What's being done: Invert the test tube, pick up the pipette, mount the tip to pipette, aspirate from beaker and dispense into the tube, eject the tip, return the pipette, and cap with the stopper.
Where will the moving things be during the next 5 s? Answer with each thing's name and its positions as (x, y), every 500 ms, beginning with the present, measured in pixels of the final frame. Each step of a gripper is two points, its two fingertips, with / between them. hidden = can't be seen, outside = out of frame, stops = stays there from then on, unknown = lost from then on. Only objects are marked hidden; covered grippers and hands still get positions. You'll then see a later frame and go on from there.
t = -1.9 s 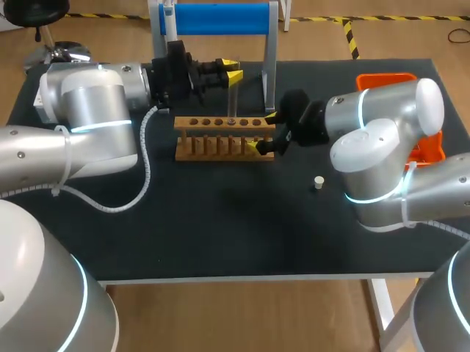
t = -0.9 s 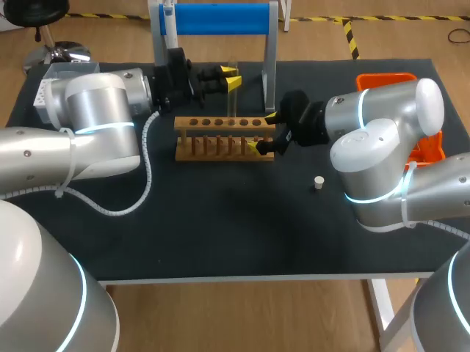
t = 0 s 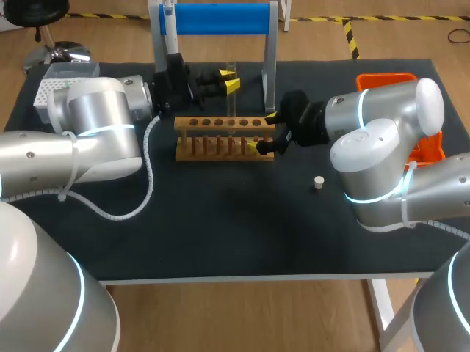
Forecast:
clear glass test tube: (231, 98) (230, 101) (230, 103) (230, 105) (230, 106) (230, 108) (231, 110) stops
robot's left gripper: (237, 76)/(240, 80) (236, 80)/(238, 85) (236, 82)/(238, 87) (236, 84)/(238, 88) (235, 87)/(237, 92) (235, 89)/(237, 94) (236, 91)/(238, 96) (233, 85)/(242, 102) (220, 84)/(233, 104) (186, 89)/(202, 107) (175, 89)/(191, 107)

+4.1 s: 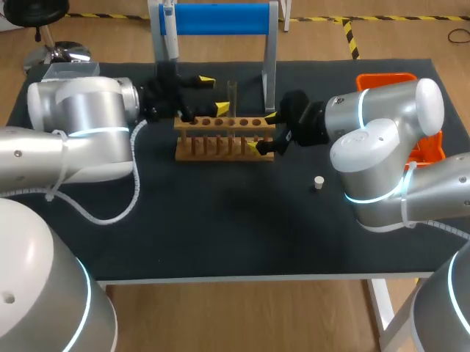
robot's left gripper: (216, 83)/(229, 104) (182, 89)/(198, 108) (174, 89)/(191, 107) (100, 84)/(127, 97) (54, 91)/(86, 99) (45, 91)/(79, 96) (54, 89)/(74, 91) (51, 82)/(70, 84) (53, 80)/(70, 82) (56, 79)/(71, 81) (58, 79)/(72, 81)

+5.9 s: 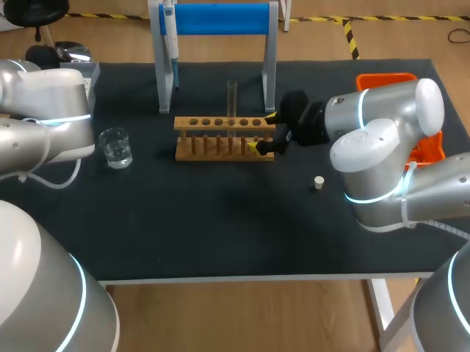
translucent blue pipette tip: hidden hidden hidden hidden hidden hidden hidden hidden (101, 60) (120, 64) (157, 75)
robot's left gripper: (61, 80)/(71, 81) (64, 80)/(70, 81) (67, 80)/(69, 81) (67, 79)/(69, 79) (65, 74)/(68, 74) (61, 64)/(63, 65) (58, 52)/(60, 53) (100, 42)/(102, 43) (103, 46)/(105, 48) (104, 47)/(106, 49) (164, 63)/(166, 65)

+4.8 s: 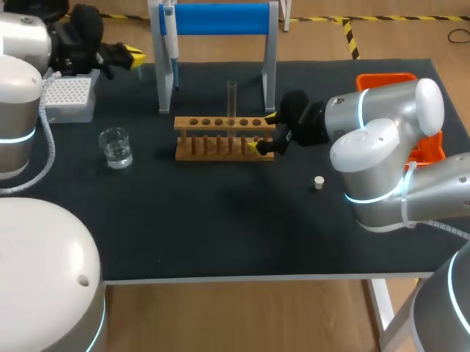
translucent blue pipette tip: (139, 68) (184, 84) (217, 95) (233, 98) (237, 99) stops
robot's left gripper: (139, 54)/(141, 56) (190, 70)/(191, 72) (224, 81)/(224, 83) (243, 84)/(244, 86) stops
robot's right gripper: (248, 146)/(263, 123) (248, 146)/(263, 123) (248, 146)/(263, 123) (248, 146)/(263, 123) (248, 146)/(263, 123) (264, 141)/(278, 116) (280, 149)/(286, 118) (293, 143)/(292, 110) (268, 130)/(263, 100) (248, 120)/(243, 94) (241, 119)/(236, 94)

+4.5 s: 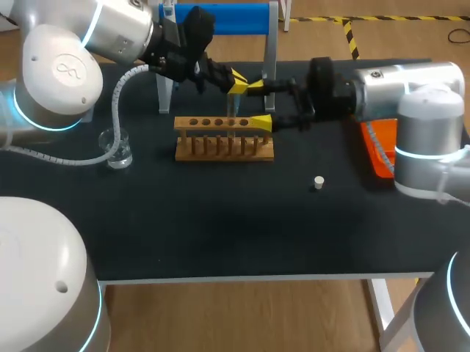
translucent blue pipette tip: (237, 99) (237, 99) (237, 99) (237, 99) (237, 99) (239, 101) (275, 120) (322, 138) (355, 151) (359, 154) (360, 155)
robot's left gripper: (246, 85)/(247, 87) (246, 85)/(247, 87) (246, 85)/(247, 87) (246, 85)/(247, 87) (247, 86)/(247, 88) (245, 81)/(248, 91) (242, 73)/(251, 100) stops
robot's right gripper: (248, 120)/(243, 94) (241, 119)/(236, 94) (233, 115)/(229, 96) (228, 111)/(225, 97) (227, 104)/(226, 102) (229, 107)/(229, 105) (259, 124)/(259, 122) (308, 142)/(307, 140) (340, 155)/(340, 153) (345, 159)/(345, 157) (345, 159)/(345, 157)

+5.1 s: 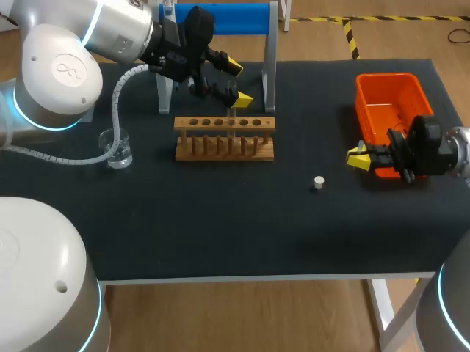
robot's left gripper: (242, 72)/(251, 100) (205, 66)/(218, 89) (167, 53)/(188, 73) (150, 55)/(178, 72) (142, 46)/(174, 59) (144, 43)/(178, 53) (147, 36)/(183, 42) (151, 33)/(187, 36) (153, 29)/(189, 31) (155, 23)/(186, 25) (159, 20)/(180, 21)

